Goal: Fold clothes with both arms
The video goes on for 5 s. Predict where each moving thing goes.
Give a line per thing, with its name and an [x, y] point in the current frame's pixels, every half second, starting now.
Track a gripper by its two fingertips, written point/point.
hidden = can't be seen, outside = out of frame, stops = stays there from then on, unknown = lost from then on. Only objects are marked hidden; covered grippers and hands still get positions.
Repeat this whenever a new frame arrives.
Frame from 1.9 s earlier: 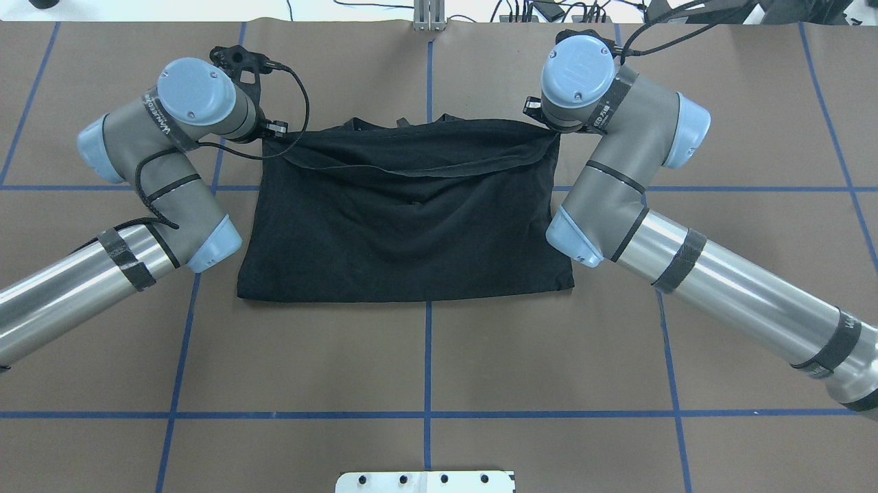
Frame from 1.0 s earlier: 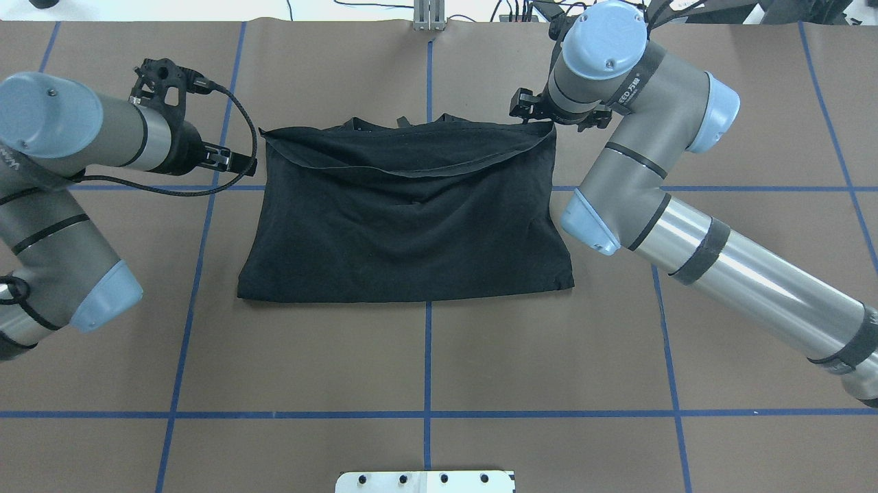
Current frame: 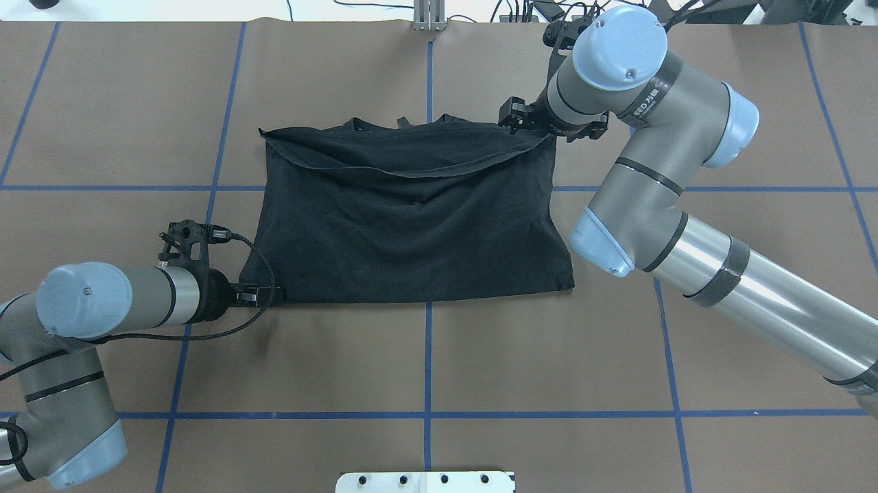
black T-shirt: [409, 212] [409, 212] [409, 212] [409, 212] [397, 207] [343, 202] [303, 179] stops
robot's left gripper: [240, 288]/[284, 293] [241, 298]/[281, 302] [249, 296]/[272, 298] [259, 293]/[261, 293] [231, 257]/[232, 257] [160, 175]/[161, 176] [165, 85]/[166, 86] [159, 63]/[179, 72] [128, 85]/[169, 106] [118, 95]/[161, 113] [115, 98]/[158, 115]
robot's right gripper: [514, 130]/[566, 137] [515, 131]/[567, 138] [516, 132]/[568, 139] [514, 134]/[566, 141] [510, 145]/[562, 151] [498, 159]/[551, 165] [491, 164]/[544, 171] [483, 175]/[536, 181] [444, 159]/[495, 169] [399, 139]/[446, 151] [383, 140]/[424, 152]

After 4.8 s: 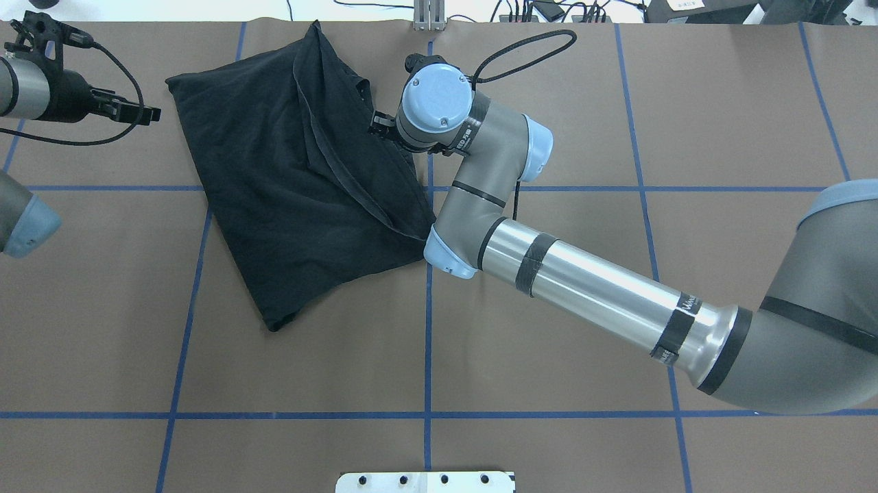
black T-shirt: [299, 175] [299, 175] [299, 175] [299, 175] [299, 175] [301, 176] [331, 191] [378, 216] [387, 223] stops
robot's right gripper: [386, 137]/[429, 150] [386, 146]/[423, 157] [390, 150]/[419, 159] [387, 153]/[414, 161] [393, 156]/[403, 158] [386, 157]/[388, 158] [430, 182]/[433, 182] [472, 232]/[475, 232] [479, 249]/[482, 249] [452, 228]/[486, 235] [417, 269]/[472, 274]

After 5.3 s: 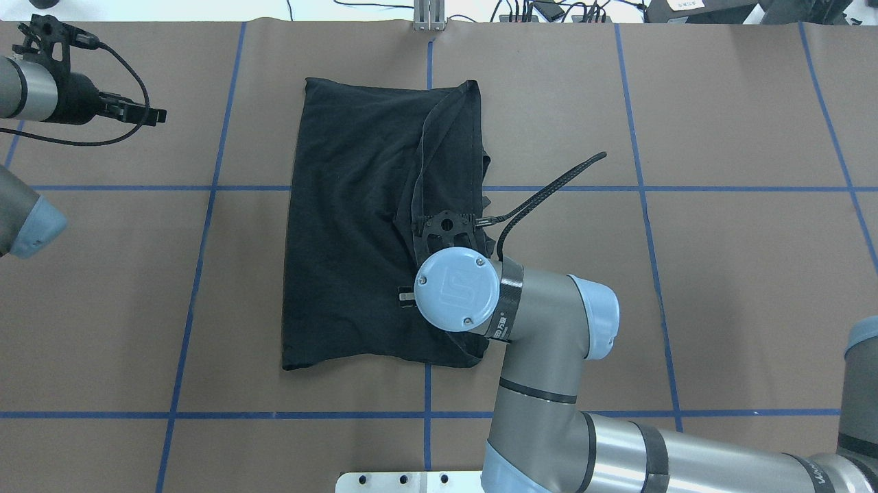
black T-shirt: [387, 223] [387, 223] [387, 223] [387, 223] [387, 223] [390, 227] [399, 236] stops
robot's left gripper: [121, 101]/[164, 116] [121, 101]/[164, 116] [121, 101]/[164, 116] [121, 102]/[163, 117] [121, 102]/[163, 117] [121, 102]/[163, 117] [122, 101]/[165, 116] [125, 100]/[168, 113] [182, 131]/[223, 135] [229, 228]/[272, 225] [264, 335]/[313, 324]
robot's right gripper: [420, 297]/[472, 294] [425, 319]/[462, 310] [436, 326]/[452, 321] [438, 326]/[449, 323] [445, 318]/[445, 318] [469, 320]/[470, 320] [509, 345]/[510, 345] [496, 336]/[515, 332] [466, 285]/[522, 283] [474, 272]/[529, 273] [488, 261]/[542, 263]

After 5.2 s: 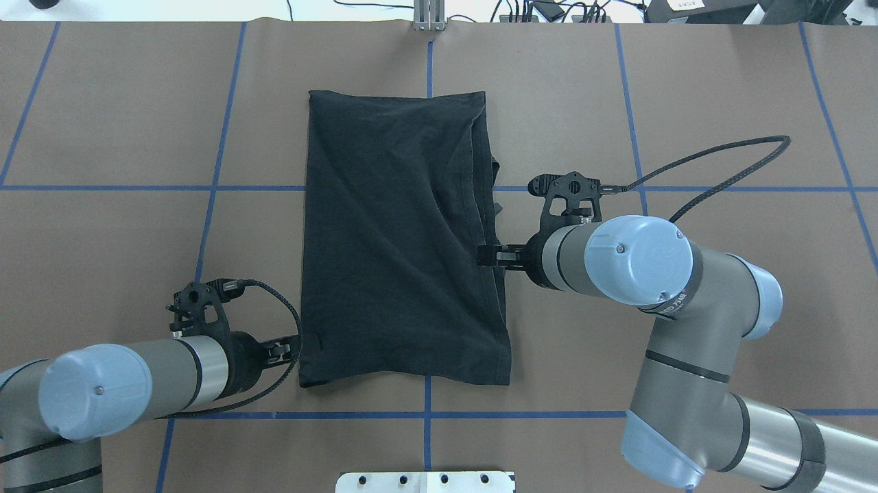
robot's left gripper: [271, 354]/[320, 342] [284, 369]/[330, 356] [295, 365]/[331, 355] [305, 363]/[330, 356] [312, 362]/[326, 357] [309, 365]/[326, 360] [312, 372]/[326, 368] [320, 373]/[321, 372] stops
robot's right gripper: [490, 258]/[544, 261] [490, 256]/[544, 260] [490, 256]/[544, 260] [490, 256]/[544, 260] [492, 257]/[546, 260] [492, 257]/[546, 260] [493, 257]/[548, 261] [491, 262]/[545, 270] [475, 283]/[524, 300] [460, 313]/[506, 334] [450, 326]/[495, 348]

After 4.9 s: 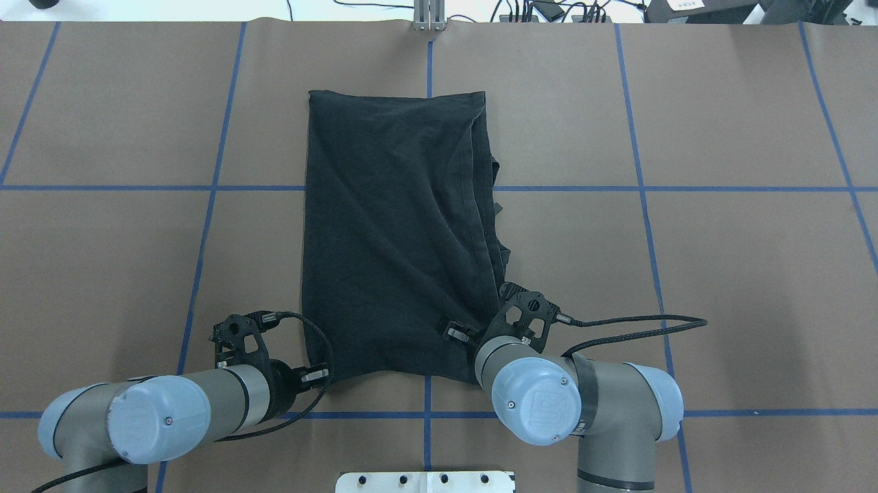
black T-shirt: [401, 238] [401, 238] [401, 238] [401, 237] [402, 240] [405, 267] [411, 262] [416, 257] [422, 249] [426, 238] [427, 227]
robot's left gripper: [323, 373]/[323, 373] [323, 373]/[324, 373] [323, 373]/[324, 373] [324, 373]/[325, 373] [327, 373]/[327, 372] [317, 386]/[318, 385] [316, 399]/[317, 399] [315, 352]/[316, 352] [329, 256]/[330, 256] [334, 177]/[335, 177] [338, 150]/[339, 150]
robot's right gripper: [454, 325]/[499, 347] [443, 325]/[485, 347] [447, 327]/[476, 342] [458, 328]/[460, 329] [456, 322]/[458, 323] [466, 364]/[469, 366] [480, 383]/[483, 384] [478, 309]/[480, 311] [474, 243]/[476, 245] [475, 198]/[478, 200] [469, 164]/[471, 166]

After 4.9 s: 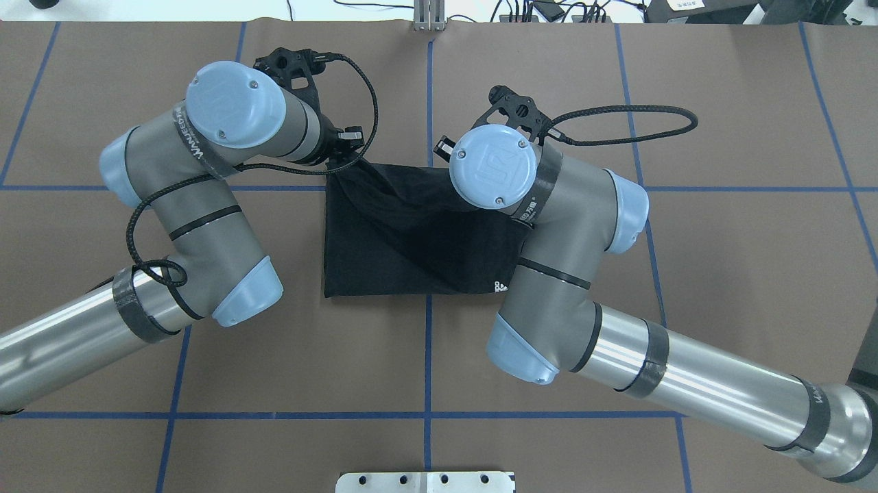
black T-shirt: [427, 229] [429, 221] [431, 214] [431, 214] [431, 214] [431, 213] [431, 207] stops
robot's left gripper: [339, 151]/[340, 151] [332, 154]/[333, 154] [324, 157]/[342, 155] [313, 146]/[360, 146] [301, 144]/[349, 148] [299, 145]/[348, 148] [293, 148]/[342, 151] [283, 154]/[332, 158] [209, 142]/[266, 156] [37, 127]/[100, 144] outside
robot's right gripper: [470, 169]/[472, 171] [473, 149]/[475, 151] [460, 137]/[470, 143] [425, 120]/[467, 139] [397, 164]/[443, 180] [439, 168]/[444, 169] [473, 118]/[473, 118] [456, 98]/[457, 98] [480, 99]/[512, 103] [620, 111]/[679, 110] [785, 146]/[845, 138]

